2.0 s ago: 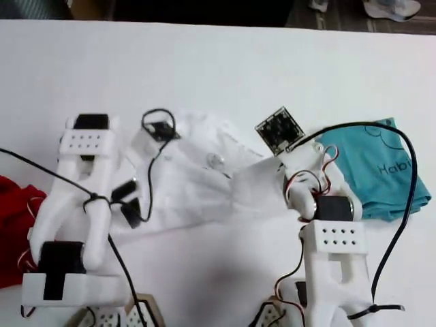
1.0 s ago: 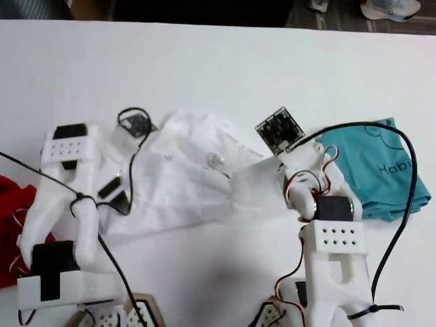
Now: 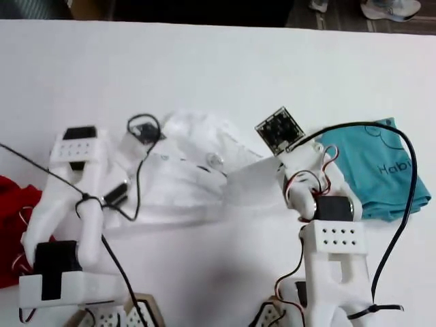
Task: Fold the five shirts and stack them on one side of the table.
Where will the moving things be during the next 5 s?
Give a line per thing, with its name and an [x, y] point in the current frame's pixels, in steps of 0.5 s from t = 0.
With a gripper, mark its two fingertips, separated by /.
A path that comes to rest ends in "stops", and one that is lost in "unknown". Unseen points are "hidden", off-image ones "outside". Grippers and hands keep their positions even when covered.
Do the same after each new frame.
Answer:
white printed T-shirt: [191, 176] [191, 172] [191, 172] [191, 171] [191, 170] [191, 169] [189, 169] [185, 165] [178, 153] [169, 136] [176, 169]
left gripper: [110, 203]/[113, 207] [113, 199]/[116, 203] [115, 196]/[122, 207] [118, 188]/[127, 203] [119, 183]/[128, 198] [119, 176]/[130, 193] [116, 172]/[125, 184] [106, 165]/[108, 168] [90, 145]/[92, 149] [71, 123]/[74, 127] [107, 185]/[109, 187]
right gripper: [290, 181]/[292, 183] [291, 174]/[294, 176] [292, 172]/[295, 174] [292, 172]/[295, 174] [292, 172]/[295, 174] [292, 172]/[295, 174] [292, 172]/[295, 174] [295, 163]/[298, 165] [307, 128]/[310, 130] [326, 75]/[332, 74] [308, 116]/[326, 103]

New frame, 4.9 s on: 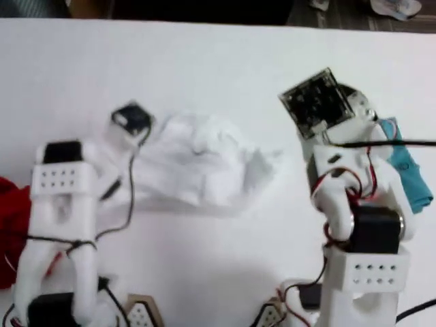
left gripper: [106, 183]/[108, 185] [111, 193]/[113, 196] [112, 192]/[114, 194] [112, 191]/[114, 194] [111, 191]/[113, 194] [111, 191]/[113, 194] [111, 191]/[113, 193] [111, 191]/[113, 193] [111, 191]/[113, 193] [112, 190]/[114, 193] [109, 192]/[129, 222]
right gripper: [319, 102]/[337, 90] [262, 172]/[286, 153] [245, 147]/[267, 133] [248, 149]/[270, 137] [257, 158]/[278, 146] [265, 167]/[287, 156] [265, 171]/[281, 163] [263, 175]/[272, 170] [264, 169]/[268, 167] [273, 127]/[276, 125] [273, 127]/[276, 125]

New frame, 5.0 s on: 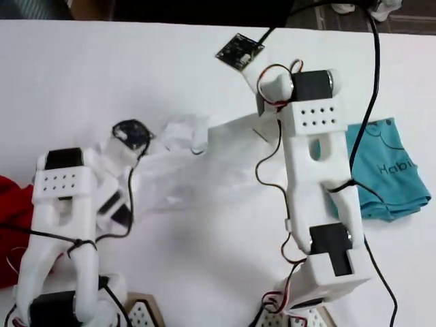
left gripper: [109, 192]/[129, 222] [102, 189]/[119, 214] [101, 199]/[107, 214] [103, 206]/[106, 214] [105, 195]/[107, 200] [108, 199]/[110, 202] [108, 200]/[110, 203] [108, 198]/[110, 203] [110, 200]/[114, 207] [111, 201]/[114, 207] [109, 196]/[111, 199]
right gripper: [273, 127]/[276, 125] [273, 127]/[276, 125] [272, 132]/[275, 130] [272, 132]/[275, 130] [272, 132]/[275, 130] [272, 132]/[275, 130] [272, 132]/[275, 130] [274, 131]/[276, 129] [275, 128]/[278, 126] [277, 127]/[279, 125] [286, 119]/[289, 117]

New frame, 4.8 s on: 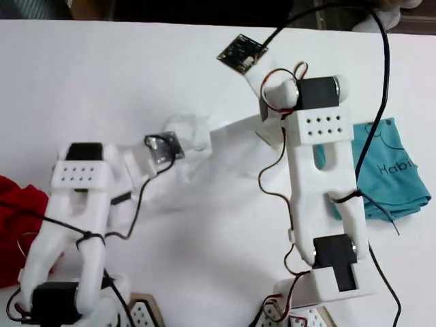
white printed T-shirt: [185, 164] [182, 155] [182, 159] [183, 161] [183, 161] [183, 163] [183, 163] [183, 162] [183, 162] [188, 154] [195, 144]
left gripper: [111, 201]/[113, 204] [105, 188]/[107, 192] [110, 195]/[116, 206] [109, 195]/[118, 210] [118, 199]/[130, 218] [120, 202]/[135, 224] [125, 205]/[140, 230] [134, 211]/[148, 232] [140, 206]/[146, 216] [140, 181]/[144, 187] [139, 152]/[142, 156]
right gripper: [277, 127]/[280, 125] [299, 109]/[302, 107] [305, 105]/[308, 103] [305, 108]/[308, 106] [305, 108]/[308, 106] [303, 114]/[306, 112] [303, 113]/[306, 111] [303, 112]/[306, 110] [303, 112]/[306, 110] [311, 106]/[314, 104] [321, 97]/[324, 95]

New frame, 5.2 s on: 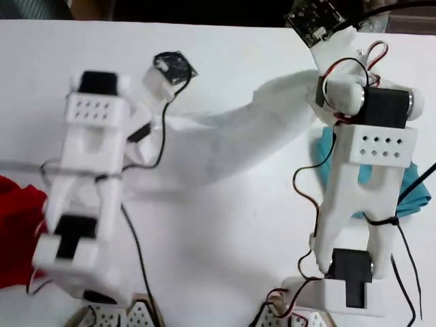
white printed T-shirt: [198, 140] [202, 140] [204, 141] [204, 141] [202, 126] [199, 109] [214, 126] [228, 142] [233, 154] [234, 160] [229, 156]
left gripper: [139, 140]/[141, 143] [143, 133]/[161, 152] [161, 151]/[176, 173] [161, 152]/[169, 163] [153, 119]/[155, 122] [78, 67]/[81, 71] [58, 77]/[55, 72] [39, 87]/[29, 73] [47, 112]/[37, 104] [60, 121]/[51, 118] [78, 106]/[75, 105]
right gripper: [325, 94]/[328, 92] [327, 95]/[330, 93] [326, 94]/[328, 92] [325, 94]/[328, 92] [337, 64]/[340, 62] [350, 19]/[354, 18] [385, 27]/[390, 28] [420, 35]/[426, 37] [410, 72]/[418, 75] [393, 87]/[401, 91] [364, 73]/[370, 74]

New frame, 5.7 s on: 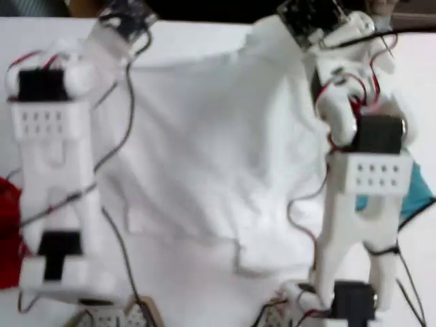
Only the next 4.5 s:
white printed T-shirt: [222, 150] [219, 142] [220, 153] [221, 171] [220, 180] [222, 185] [224, 187] stops
left gripper: [104, 85]/[107, 88] [94, 76]/[97, 78] [111, 93]/[114, 95] [113, 136]/[115, 139] [114, 175]/[117, 178] [121, 198]/[124, 202] [125, 207]/[128, 211] [124, 206]/[131, 215] [123, 204]/[137, 220] [122, 157]/[138, 177]
right gripper: [324, 52]/[328, 51] [308, 43]/[311, 42] [317, 68]/[320, 67] [316, 104]/[320, 102] [312, 145]/[315, 143] [311, 178]/[314, 176] [313, 198]/[316, 196] [312, 204]/[320, 198] [309, 207]/[325, 195] [322, 169]/[342, 155]

